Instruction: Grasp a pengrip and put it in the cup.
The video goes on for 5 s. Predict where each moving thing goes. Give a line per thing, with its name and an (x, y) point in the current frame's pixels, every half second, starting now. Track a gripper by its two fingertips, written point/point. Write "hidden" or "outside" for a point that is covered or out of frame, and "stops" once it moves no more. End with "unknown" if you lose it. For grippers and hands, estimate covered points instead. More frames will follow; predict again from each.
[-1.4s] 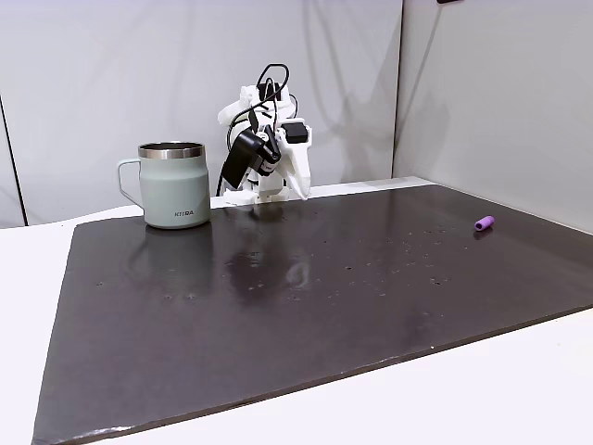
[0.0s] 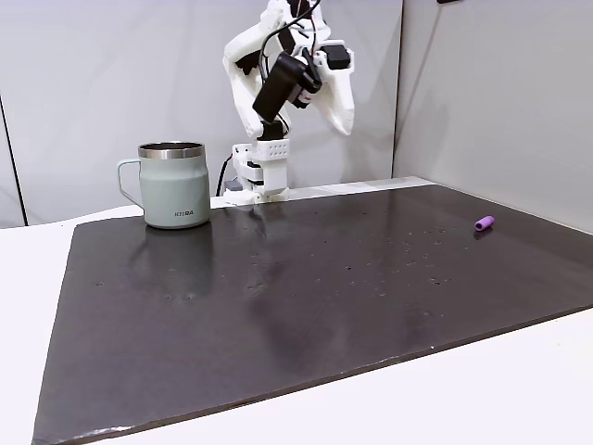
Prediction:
purple pen grip: (485, 223) (485, 223) (485, 223) (481, 223) (476, 222) (472, 222) (418, 174) (353, 115) (268, 71) (193, 83) (174, 100)
white robot gripper: (345, 134)/(349, 133) (399, 161)/(414, 160) (453, 188)/(479, 187) (465, 201)/(488, 200) (466, 210)/(483, 210) (467, 219)/(478, 220) (416, 173)/(425, 174) (352, 113)/(359, 115) (268, 70)/(273, 73) (194, 83)/(198, 86) (174, 99)/(179, 103)

